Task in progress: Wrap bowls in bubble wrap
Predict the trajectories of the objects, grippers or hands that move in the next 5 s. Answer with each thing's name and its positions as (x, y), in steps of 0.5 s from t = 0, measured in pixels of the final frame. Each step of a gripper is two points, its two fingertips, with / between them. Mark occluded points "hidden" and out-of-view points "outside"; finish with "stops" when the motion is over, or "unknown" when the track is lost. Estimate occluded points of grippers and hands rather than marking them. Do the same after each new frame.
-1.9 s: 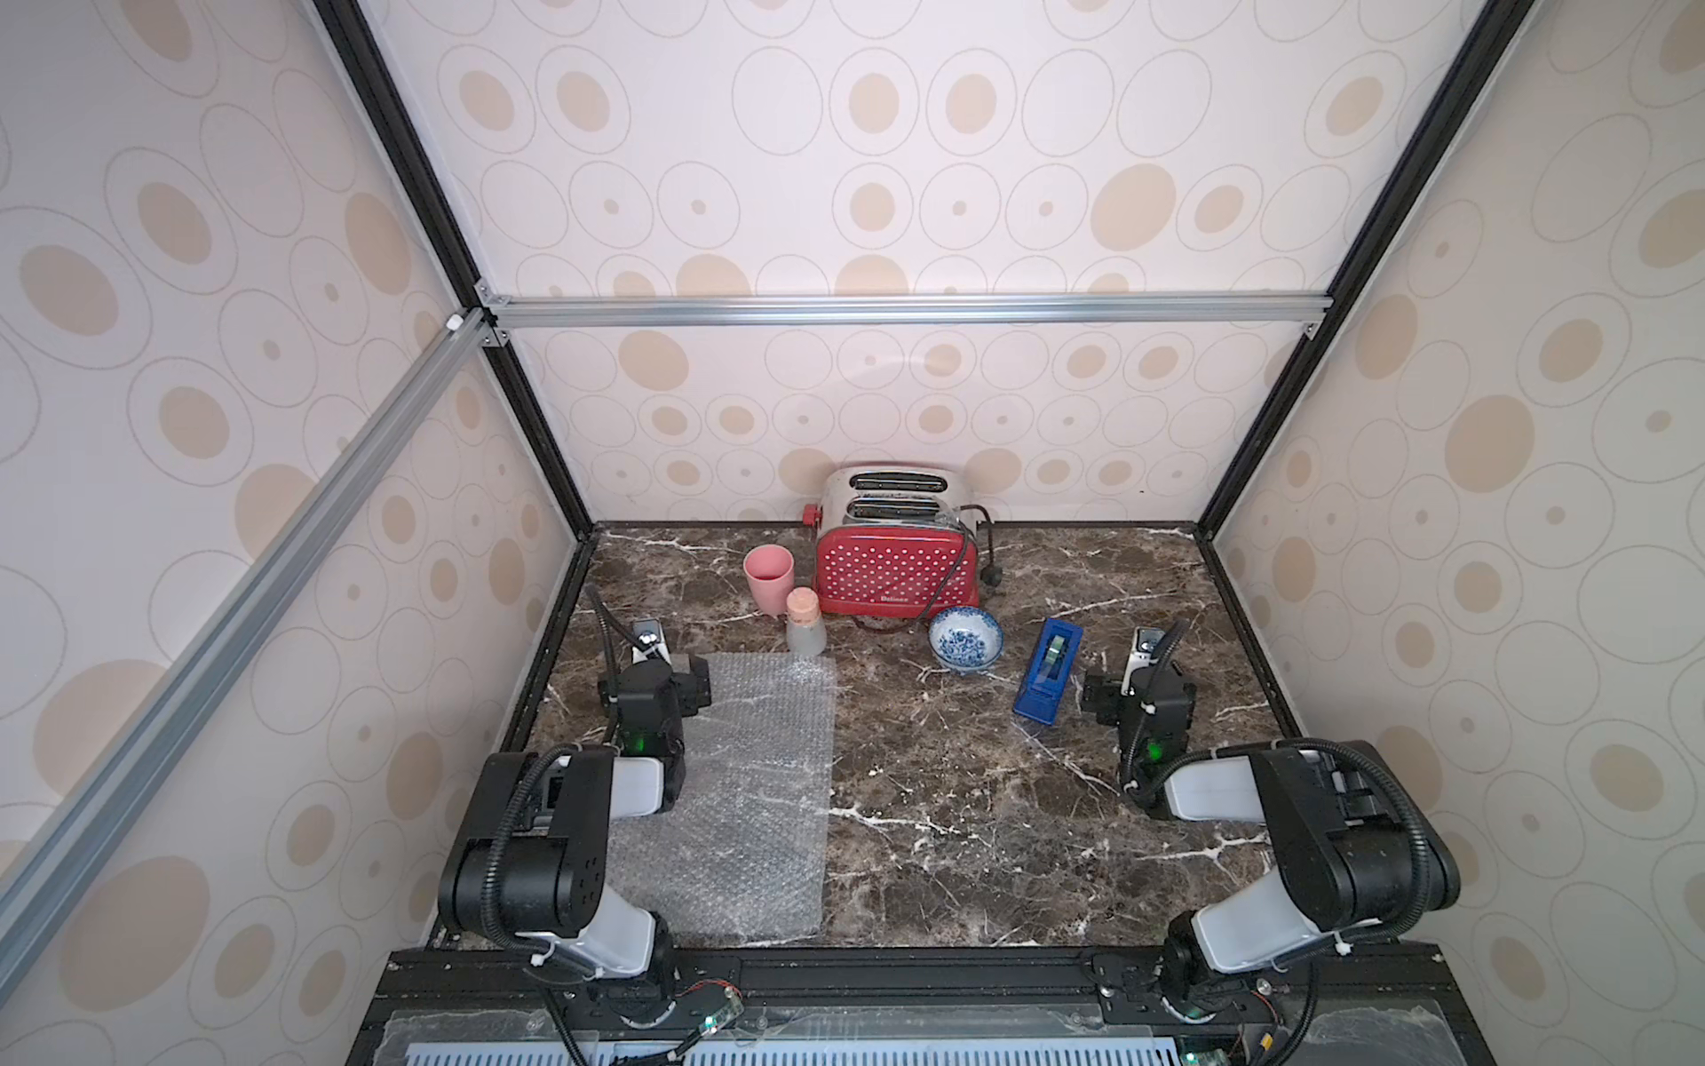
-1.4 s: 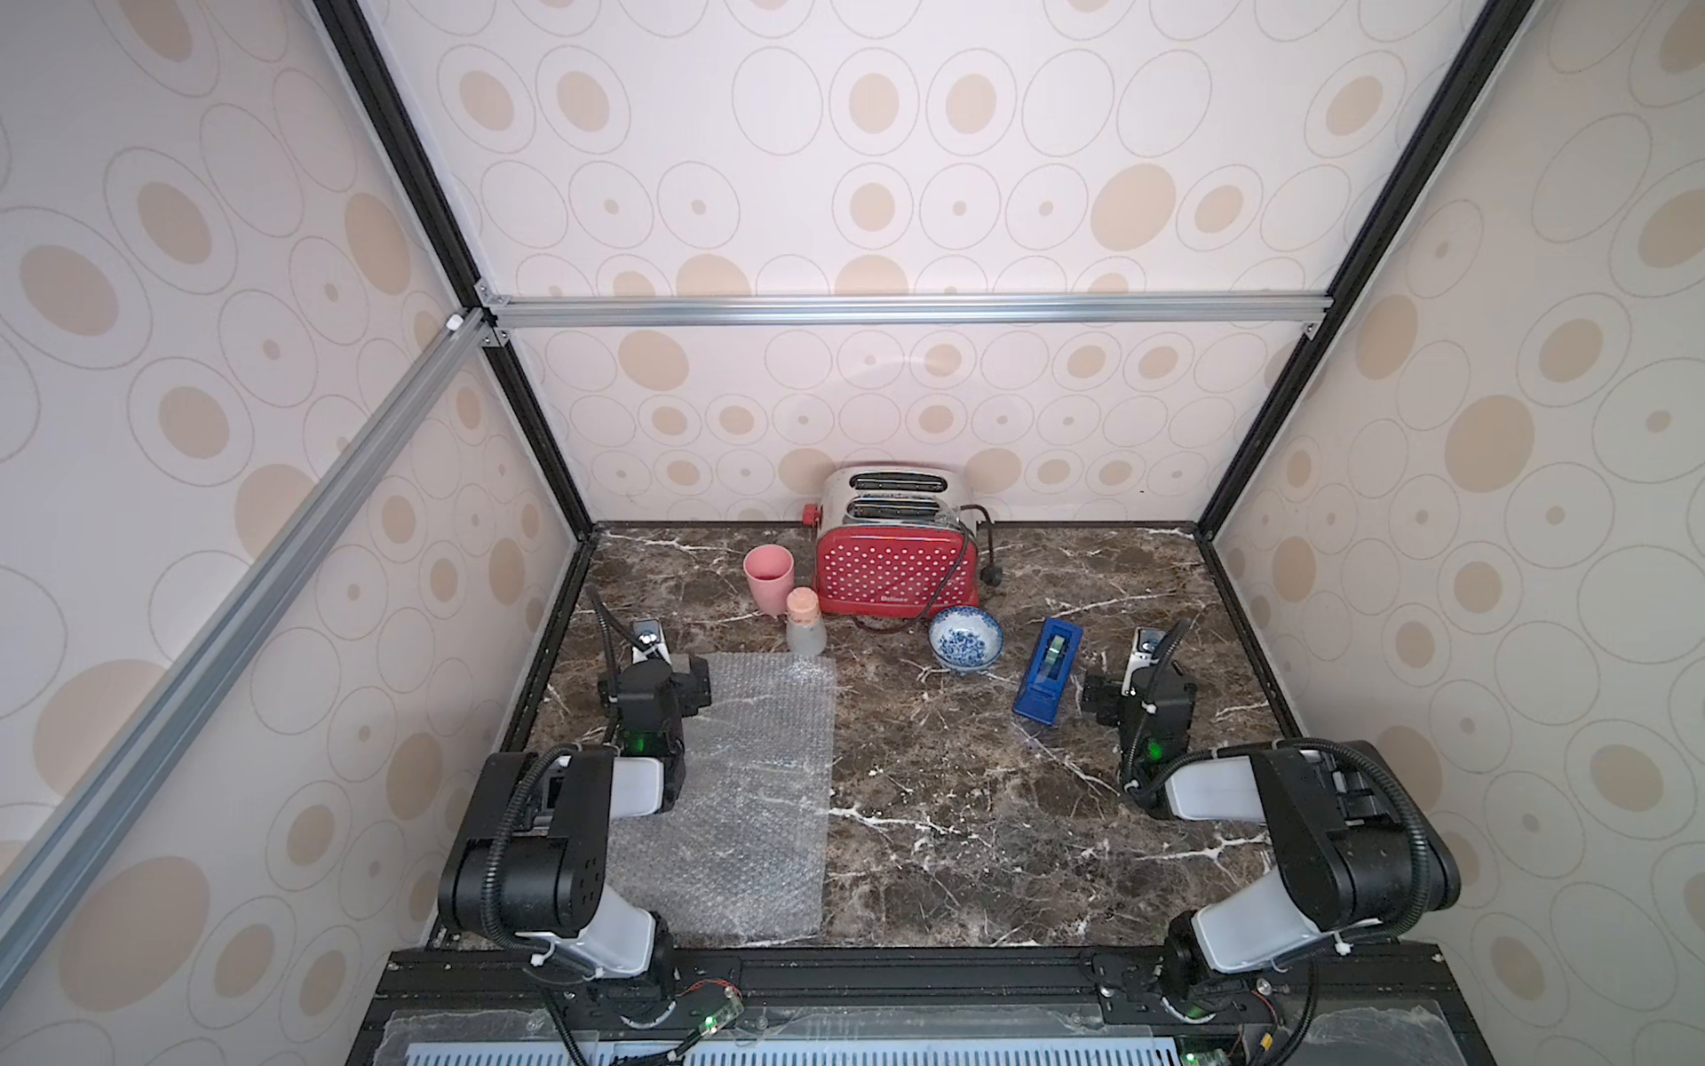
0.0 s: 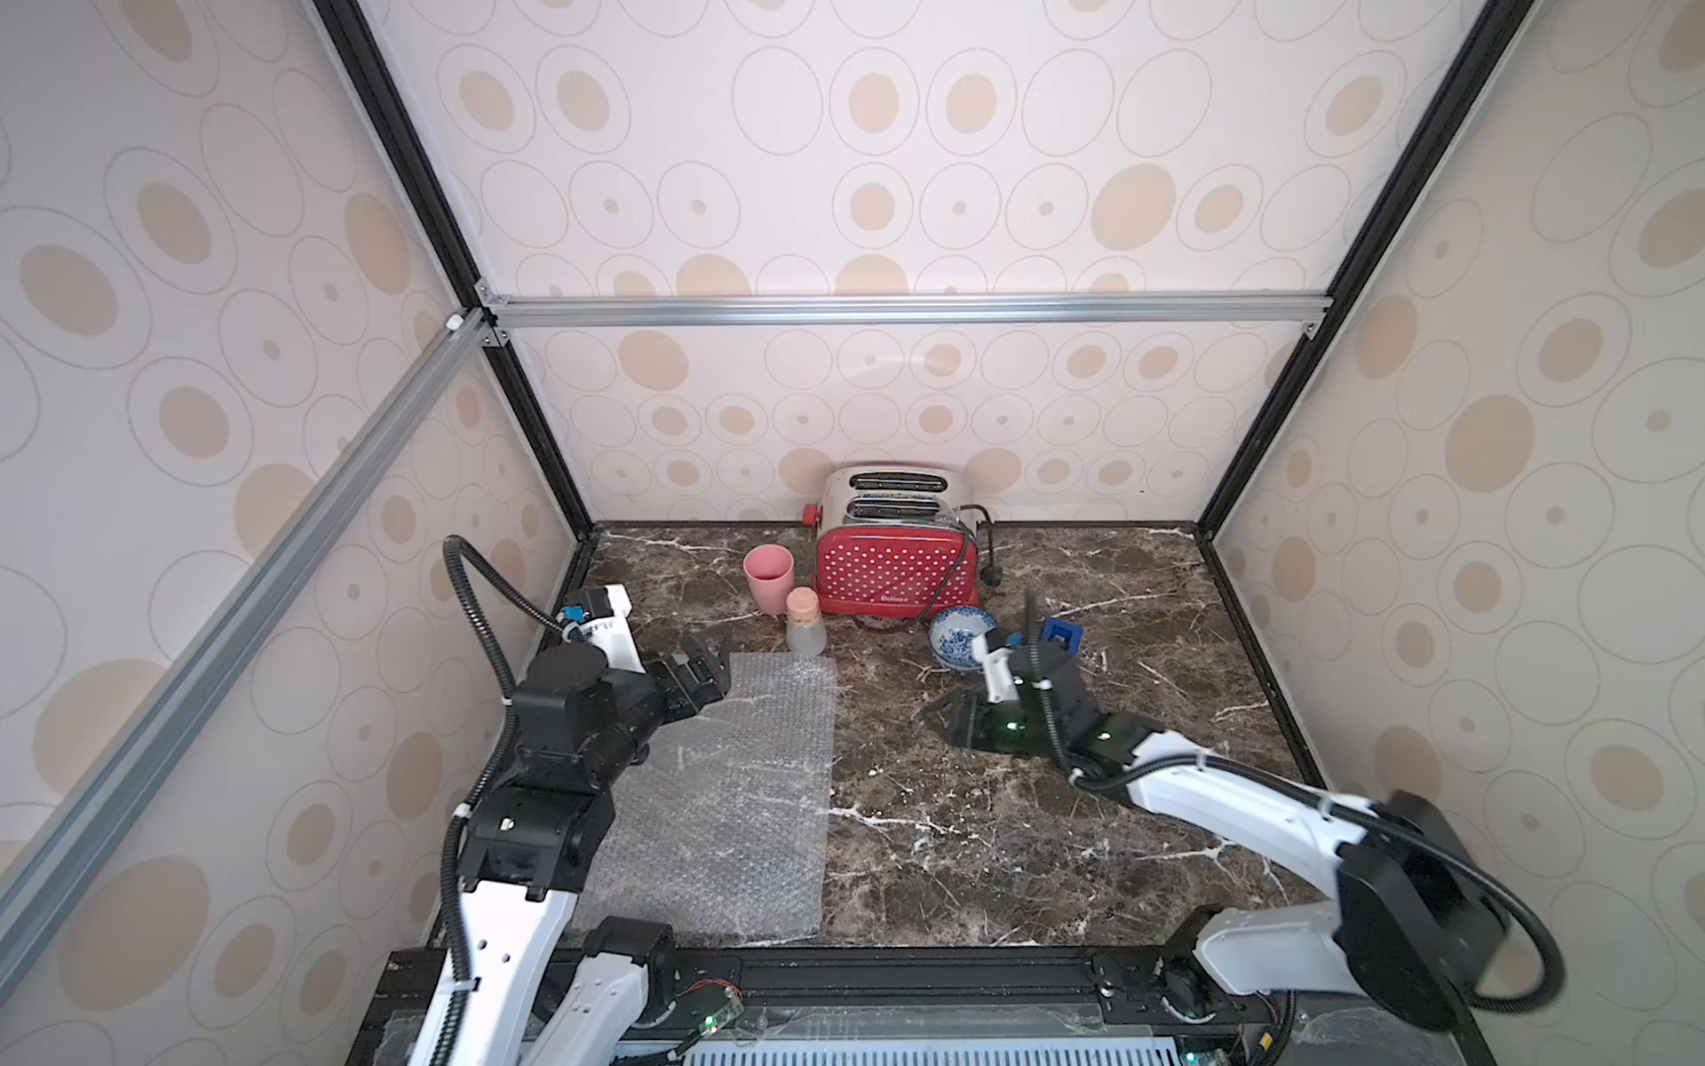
bubble wrap sheet: (722, 797) (718, 797) (714, 797) (723, 798) (808, 803) (866, 809) stops
robot's left gripper: (657, 653)/(722, 629) (647, 706)/(720, 689) (644, 717)/(717, 701) (638, 722)/(713, 707) (643, 724)/(717, 709) (650, 724)/(723, 710) (654, 725)/(726, 711) stops
robot's right gripper: (924, 710)/(950, 714) (810, 760)/(832, 765) (808, 762)/(818, 765) (820, 768)/(820, 768) (921, 762)/(921, 762) (972, 765)/(972, 765) (983, 776)/(983, 776) (977, 752)/(1003, 761) (976, 621)/(998, 626) (999, 622)/(1019, 626) (995, 637)/(1001, 638)

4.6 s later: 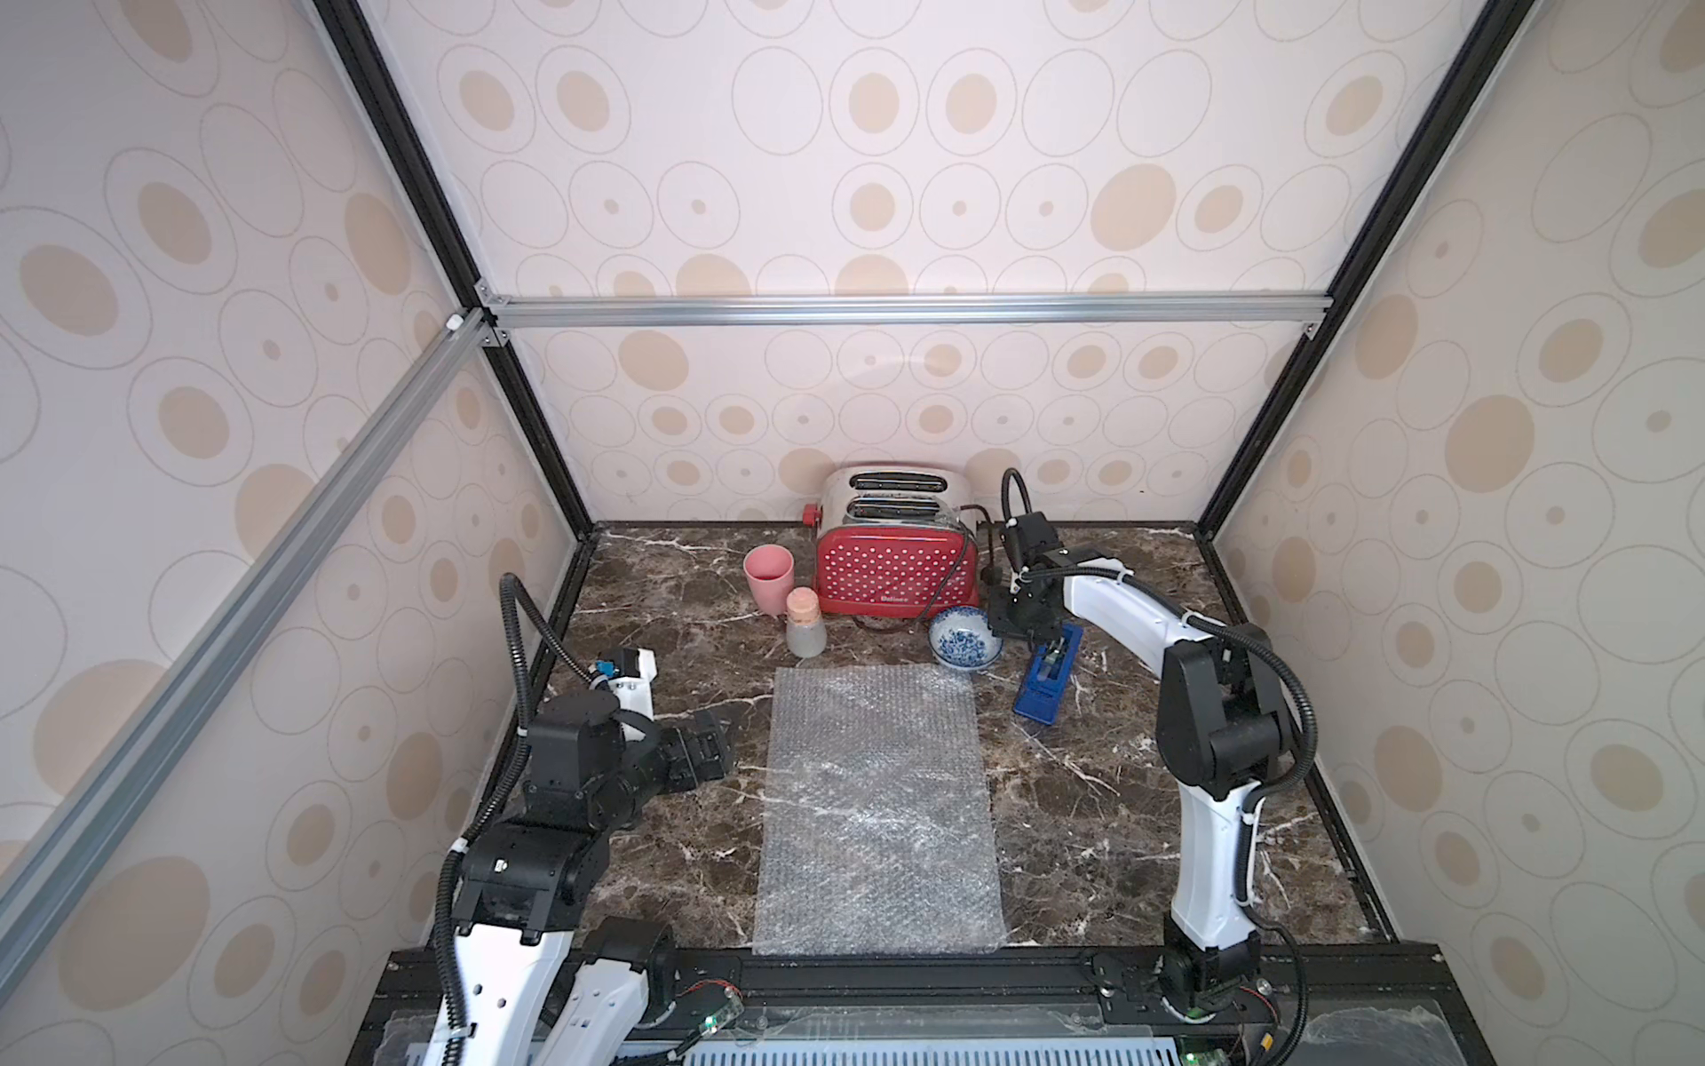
blue and white bowl: (964, 637) (962, 635) (970, 632) (953, 646) (879, 737) (869, 758) stops
robot's left gripper: (665, 728)/(735, 714) (665, 728)/(735, 714) (665, 728)/(735, 714) (665, 728)/(735, 714) (662, 728)/(733, 714) (663, 728)/(733, 714) (669, 728)/(738, 712) (731, 711)/(771, 691) (759, 669)/(790, 652) (755, 676)/(788, 660) (747, 680)/(781, 664)
robot's right gripper: (997, 625)/(1016, 629) (996, 637)/(999, 638) (1003, 635)/(1005, 635) (989, 643)/(990, 643) (904, 734)/(906, 734) (901, 750)/(902, 750) (891, 748)/(912, 745) (895, 715)/(923, 708) (912, 725)/(938, 718) (944, 694)/(975, 692) (960, 686)/(989, 689)

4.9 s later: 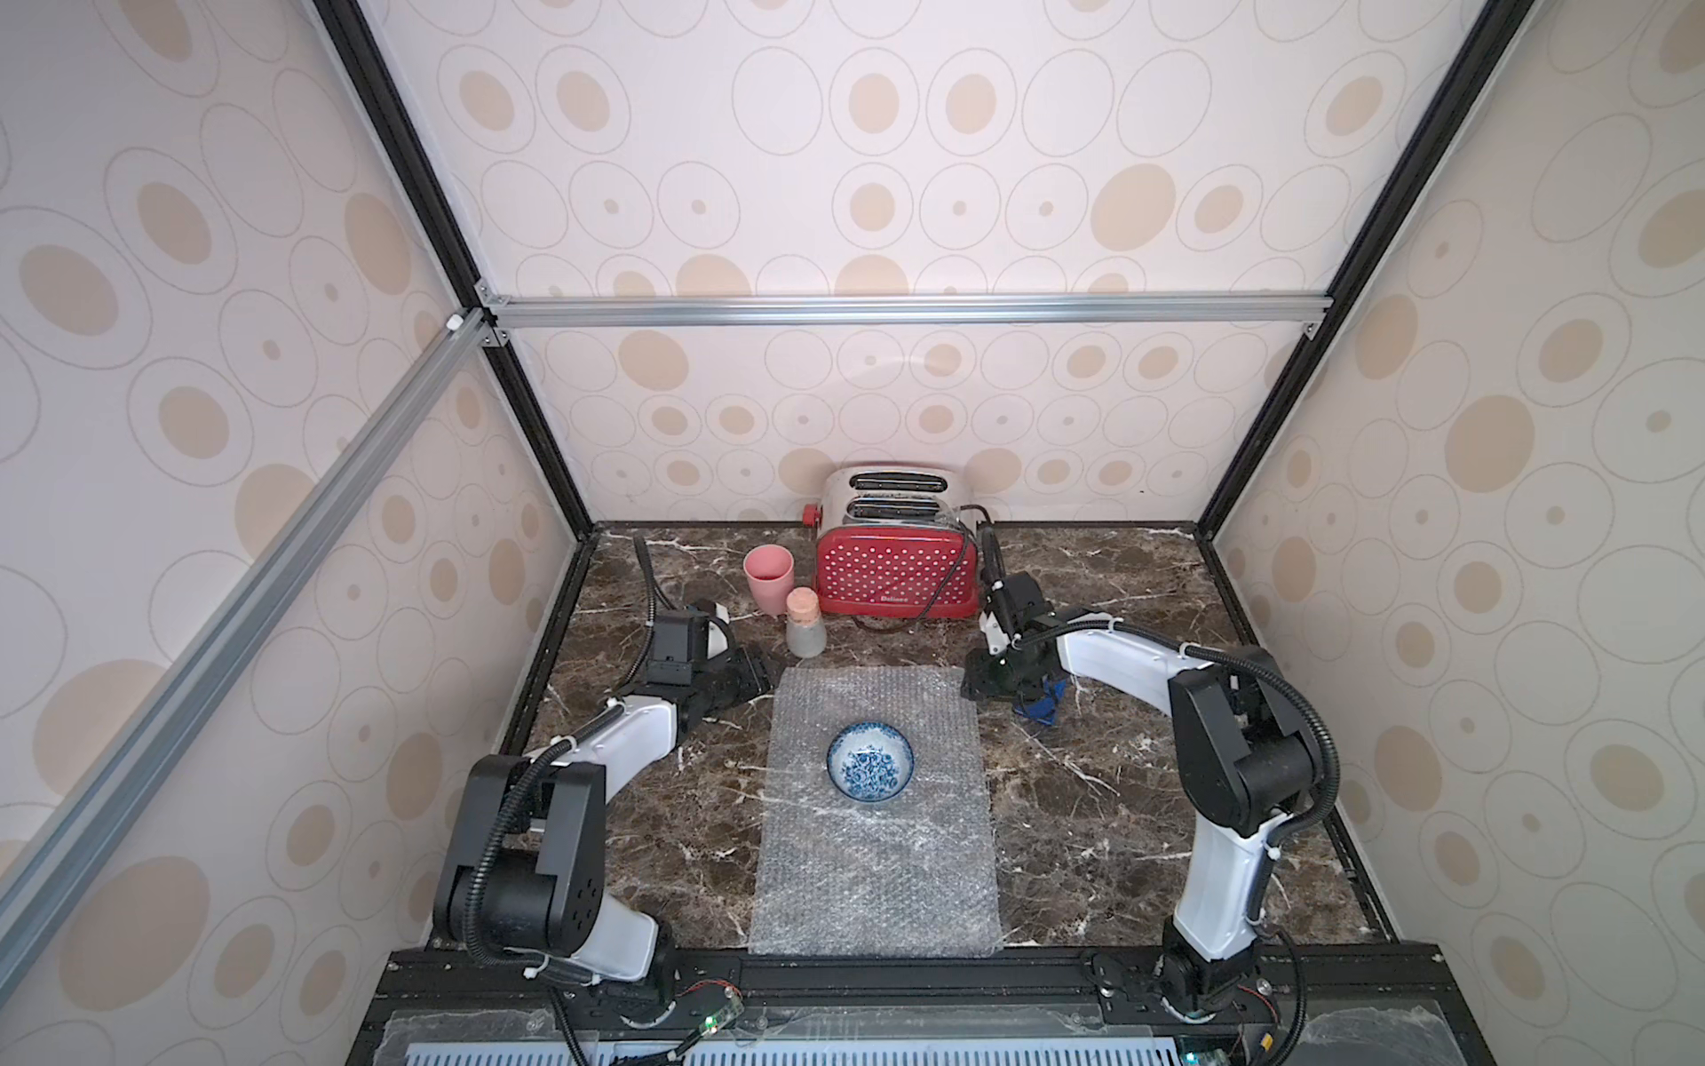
robot's left gripper: (747, 679)/(781, 662) (747, 685)/(781, 669) (748, 687)/(783, 671) (749, 686)/(783, 669) (749, 685)/(784, 669) (753, 680)/(788, 664) (752, 701)/(785, 681) (774, 737)/(806, 717) (798, 767)/(830, 749) (813, 778)/(842, 762) (821, 774)/(844, 761)
robot's right gripper: (962, 688)/(991, 690) (953, 677)/(978, 681) (949, 678)/(963, 682) (936, 669)/(953, 675) (937, 667)/(951, 670) (941, 666)/(941, 666) (875, 731)/(875, 731) (863, 770)/(863, 770) (854, 778)/(854, 778) stops

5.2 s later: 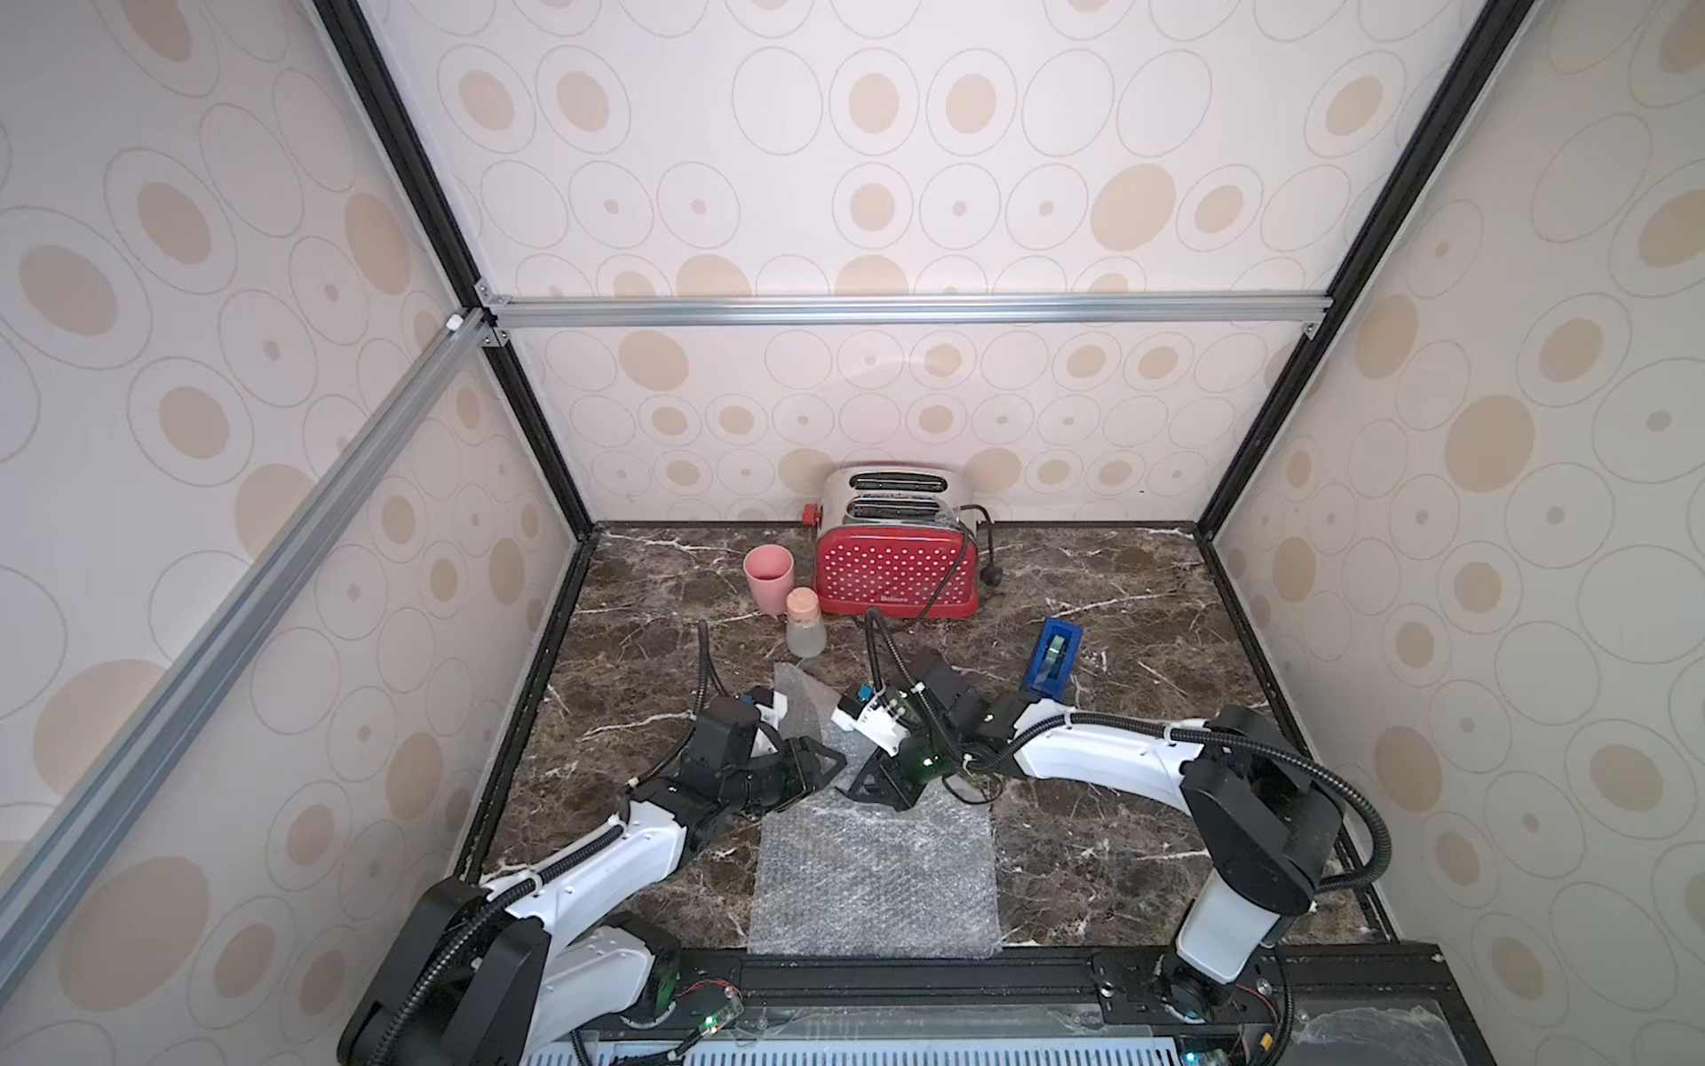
robot's right gripper: (847, 793)/(850, 789) (844, 803)/(852, 792) (841, 809)/(851, 794) (838, 807)/(848, 791) (839, 808)/(849, 792) (839, 807)/(849, 792) (859, 795)/(869, 774) (833, 944)/(837, 907) (775, 947)/(784, 908) (761, 942)/(771, 910) (768, 918)/(768, 916)

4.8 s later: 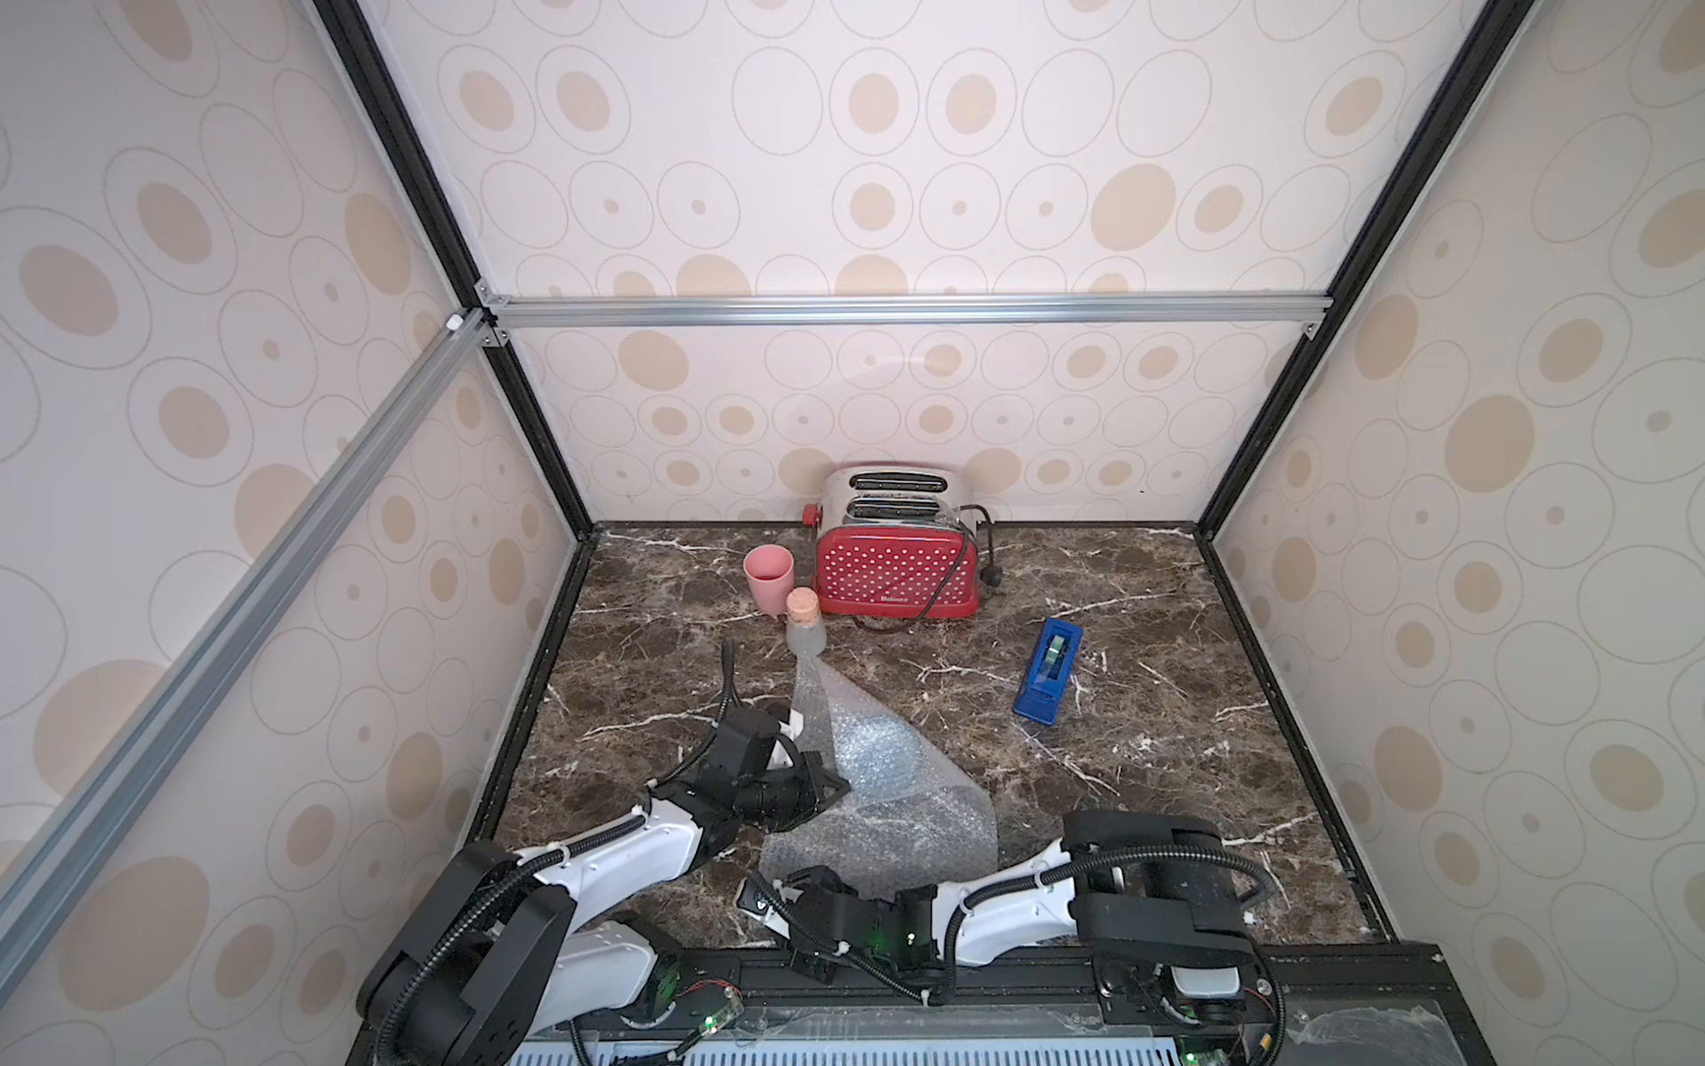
bubble wrap sheet: (874, 829) (880, 825) (888, 821) (897, 816) (904, 804) (908, 793) (912, 773) (915, 761) (916, 755) stops
robot's right gripper: (766, 924)/(772, 906) (776, 916)/(776, 916) (818, 860)/(818, 860) (856, 842)/(856, 842) (872, 801)/(872, 801) (898, 769)/(898, 769) (910, 728)/(910, 728) (904, 715)/(904, 715) (907, 687)/(907, 687) stops

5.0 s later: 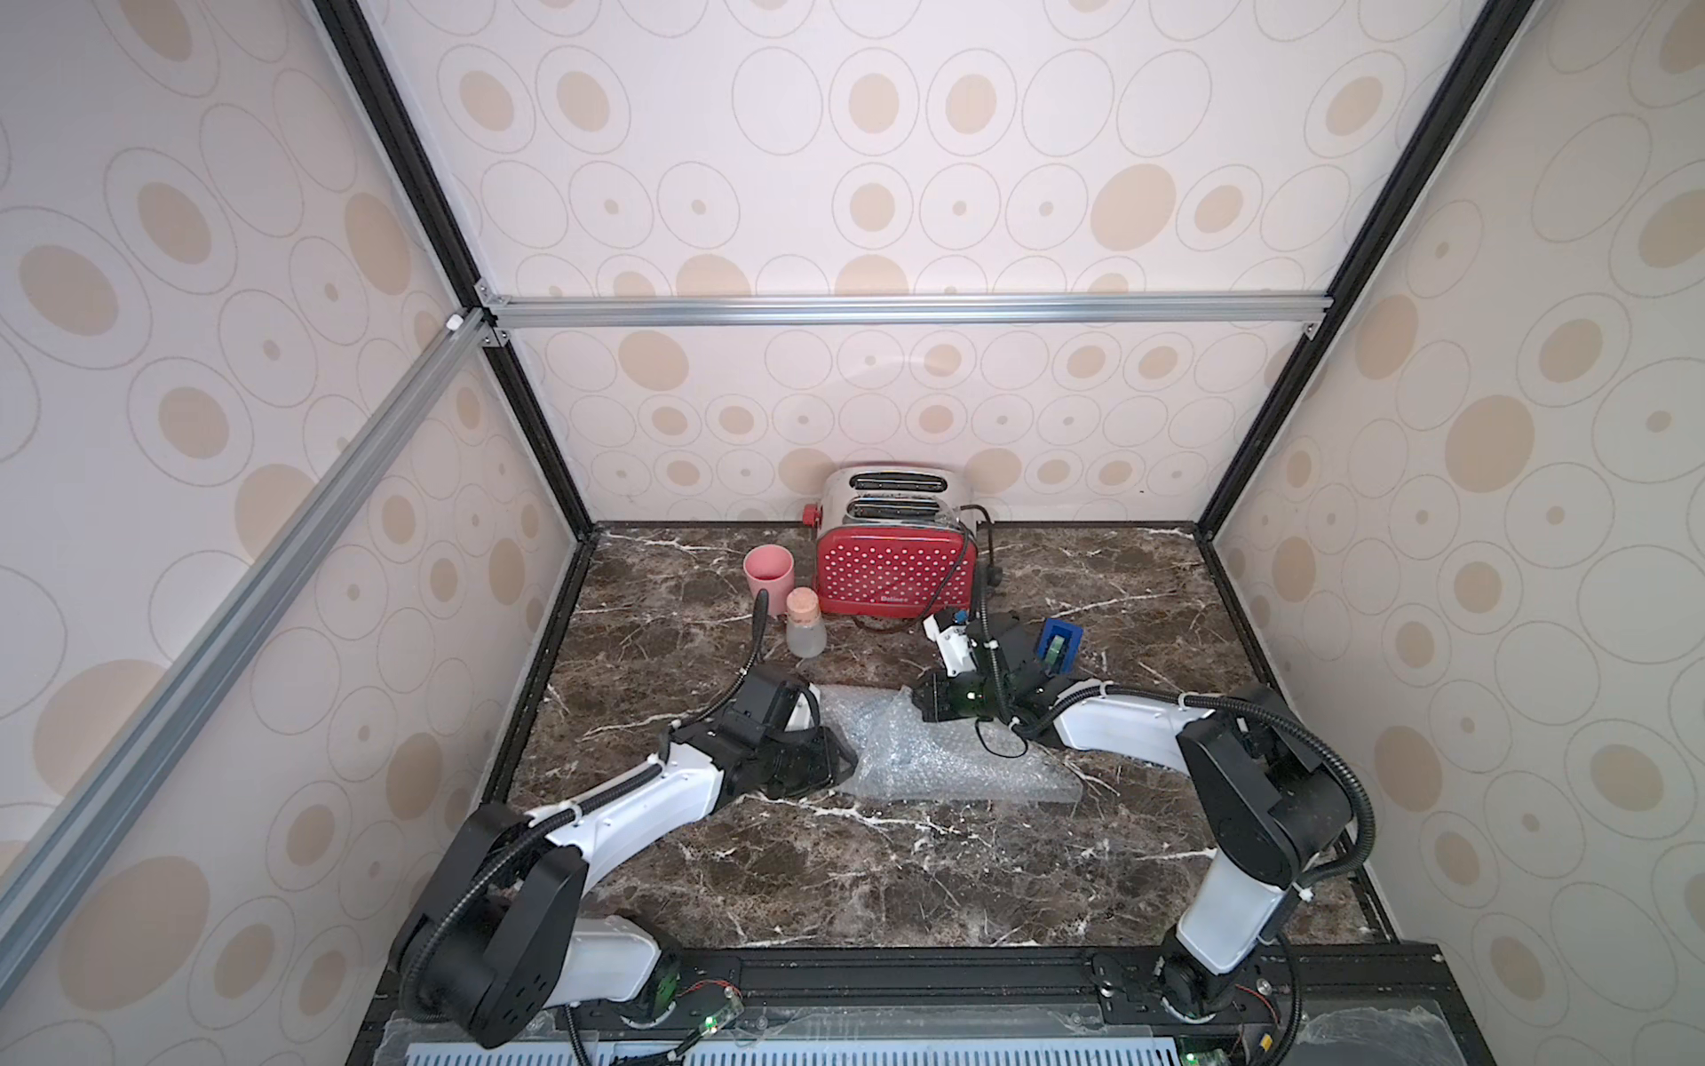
robot's left gripper: (839, 774)/(857, 768) (829, 695)/(865, 694) (864, 680)/(898, 686) (879, 679)/(905, 685) (889, 687)/(901, 690) (892, 681)/(895, 682) stops
robot's right gripper: (906, 689)/(906, 689) (903, 687)/(903, 687) (901, 688)/(901, 688) (901, 688)/(901, 688) (901, 688)/(901, 688) (901, 687)/(908, 686) (909, 659)/(928, 655) (944, 686)/(966, 680) (962, 720)/(985, 714) (953, 726)/(963, 725) (893, 703)/(897, 703)

